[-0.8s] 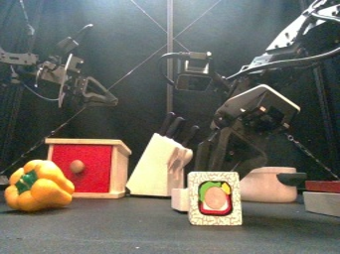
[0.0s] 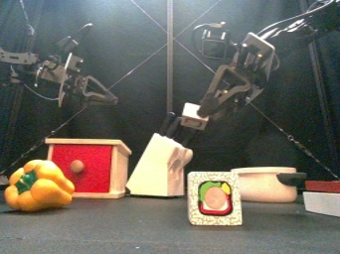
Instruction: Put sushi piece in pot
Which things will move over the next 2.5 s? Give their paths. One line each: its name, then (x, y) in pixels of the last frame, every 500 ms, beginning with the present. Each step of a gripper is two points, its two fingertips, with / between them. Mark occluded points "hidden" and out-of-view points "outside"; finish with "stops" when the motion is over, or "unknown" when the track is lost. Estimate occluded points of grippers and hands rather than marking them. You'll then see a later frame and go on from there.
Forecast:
white sushi piece: (195, 117) (234, 111) (252, 138) (257, 156) hidden hidden
right gripper: (199, 113)/(205, 117) (237, 107)/(243, 119) (255, 132)/(261, 143) (257, 140)/(263, 154) (257, 140)/(261, 156) (258, 143)/(262, 158)

